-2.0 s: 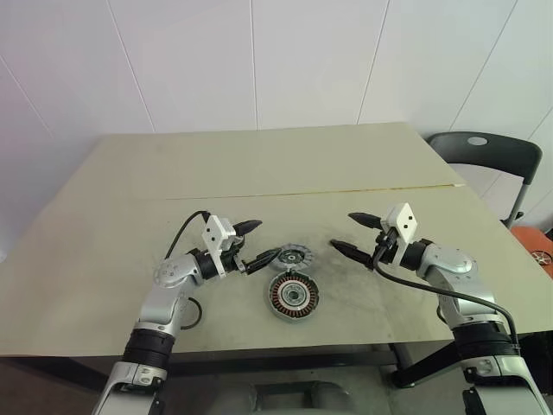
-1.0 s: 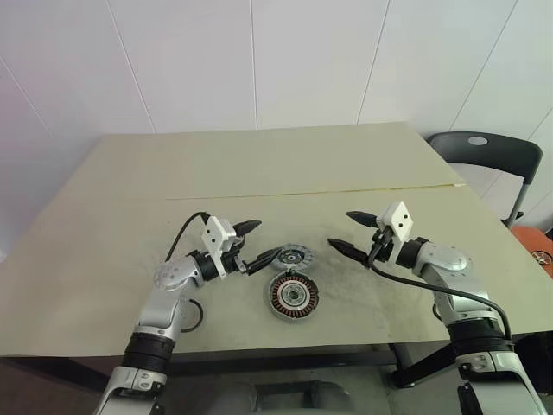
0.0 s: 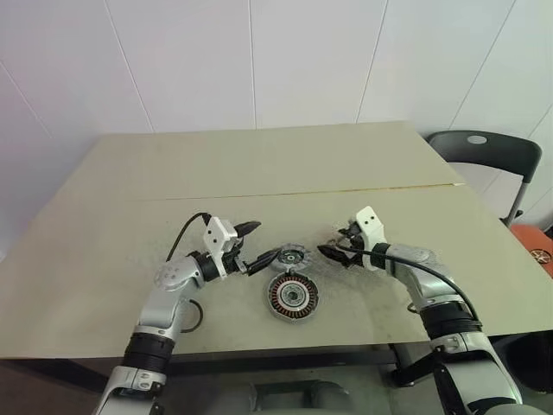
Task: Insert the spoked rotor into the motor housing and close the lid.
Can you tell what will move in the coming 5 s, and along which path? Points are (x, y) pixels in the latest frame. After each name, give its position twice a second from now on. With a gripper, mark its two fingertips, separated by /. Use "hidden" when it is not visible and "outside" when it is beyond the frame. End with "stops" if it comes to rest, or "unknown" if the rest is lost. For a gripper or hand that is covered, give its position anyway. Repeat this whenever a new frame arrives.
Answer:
small metal ring bearing: (332, 242) (333, 244) (333, 242) (331, 234) (317, 257) (305, 280) (299, 290) (298, 292) (297, 294) (296, 292) (295, 288)
left gripper: (261, 223)/(281, 249) (261, 224)/(281, 251) (261, 225)/(282, 252) (260, 225)/(282, 251) (264, 226)/(284, 253) (266, 229)/(286, 255) stops
right gripper: (338, 231)/(317, 246) (336, 235)/(318, 248) (337, 234)/(325, 244) (332, 229)/(326, 237) (315, 251)/(314, 262) (302, 273)/(302, 286) (297, 283)/(295, 296) (295, 285)/(294, 297) (293, 287)/(294, 298) (292, 286)/(293, 296) (290, 283)/(291, 291)

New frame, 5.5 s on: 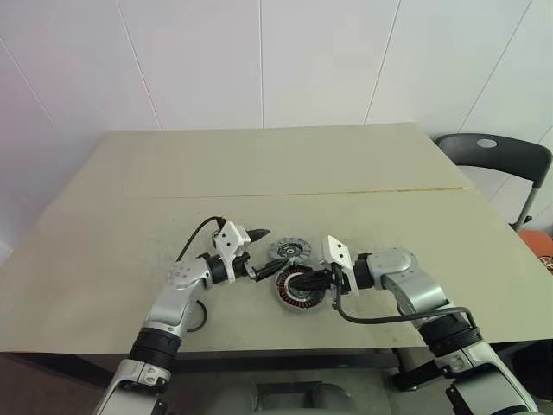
right gripper: (289, 280)/(289, 286) (291, 282)/(292, 288) (295, 282)/(296, 288) (298, 277)/(299, 282) (292, 280)/(293, 286) (289, 279)/(290, 285) (291, 276)/(292, 281) (296, 277)/(296, 283) (300, 275)/(301, 281) (298, 275)/(299, 280) (296, 274)/(296, 279)

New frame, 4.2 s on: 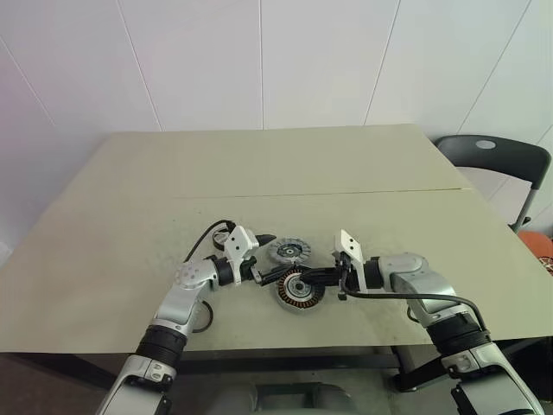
left gripper: (276, 237)/(295, 265) (276, 237)/(294, 265) (276, 238)/(294, 265) (276, 238)/(293, 266) (276, 239)/(293, 267) (276, 240)/(293, 267) (275, 240)/(293, 268) (274, 240)/(292, 268) (273, 240)/(291, 268) (271, 239)/(289, 266) (260, 247)/(279, 267)
right gripper: (299, 275)/(300, 280) (297, 274)/(298, 280) (295, 274)/(296, 279) (294, 278)/(295, 283) (294, 283)/(295, 288) (293, 281)/(294, 287) (291, 277)/(292, 282) (289, 275)/(289, 281) (286, 274)/(287, 280) (289, 266)/(290, 272) (305, 256)/(305, 261)

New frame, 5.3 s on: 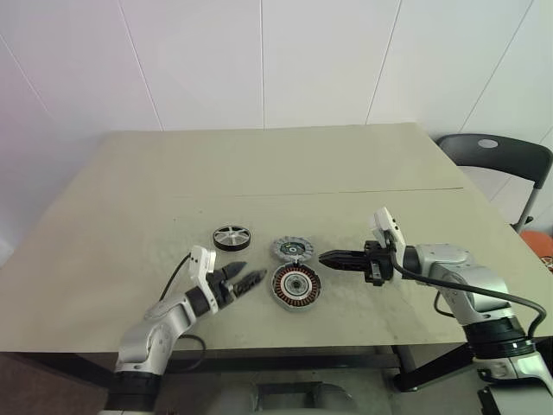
spoked rotor: (232, 238) (232, 238) (219, 231) (247, 221) (284, 240) (295, 259) (296, 270) (296, 280) (296, 280) (289, 272) (292, 272)
left gripper: (246, 263)/(266, 271) (259, 222)/(261, 227) (236, 221)/(239, 227) (266, 220)/(268, 227) (302, 246)/(304, 252) (312, 265)/(314, 272) (314, 274)/(315, 281) (316, 277)/(317, 284) (315, 287)/(314, 293) (308, 284)/(307, 290) (317, 277)/(315, 285)
right gripper: (319, 256)/(319, 260) (322, 262)/(322, 265) (321, 262)/(321, 265) (327, 268)/(327, 272) (337, 275)/(337, 279) (337, 278)/(337, 281) (336, 276)/(336, 279) stops

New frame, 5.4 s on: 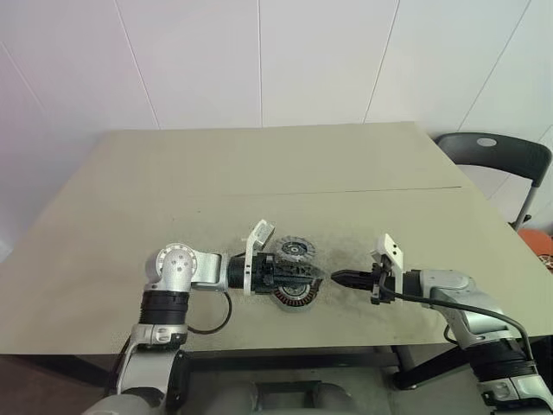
motor housing with copper coils: (296, 287) (296, 287) (296, 287) (295, 286) (299, 282) (302, 276) (306, 271) stops
grey ribbed motor lid: (295, 249) (295, 249) (295, 249) (296, 248) (303, 246) (307, 241) (311, 237) stops
spoked rotor: (296, 271) (297, 274) (294, 283) (294, 280) (293, 280) (299, 273) (306, 265) (307, 266) (305, 269) (304, 267) (306, 263)
left gripper: (324, 272)/(321, 281) (326, 271)/(323, 281) (314, 292)/(311, 299) (308, 280)/(306, 287) (299, 276)/(298, 283) (305, 269)/(303, 276) (312, 262)/(309, 269) (314, 265)/(311, 272) (311, 265)/(308, 272) (313, 260)/(310, 267) (318, 253)/(315, 259)

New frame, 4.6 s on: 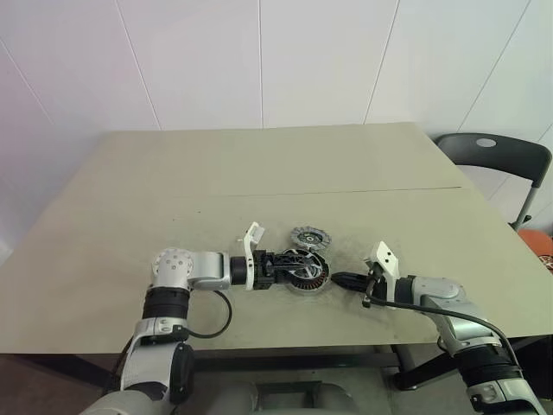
left gripper: (314, 260)/(312, 267) (319, 251)/(315, 257) (318, 254)/(314, 260) (317, 257)/(313, 263) (315, 258)/(312, 265) (318, 248)/(318, 253) (321, 238)/(324, 241) (313, 240)/(315, 243) (302, 244)/(303, 248) (286, 252)/(287, 255) (280, 252)/(281, 254)
right gripper: (331, 276)/(331, 279) (330, 276)/(330, 279) (330, 276)/(330, 279) (329, 276)/(329, 279) (329, 275)/(329, 279) (330, 272)/(329, 275) (330, 268)/(329, 271) (330, 256)/(330, 259) (331, 241)/(331, 245) (326, 242)/(327, 249) (322, 246)/(329, 268)

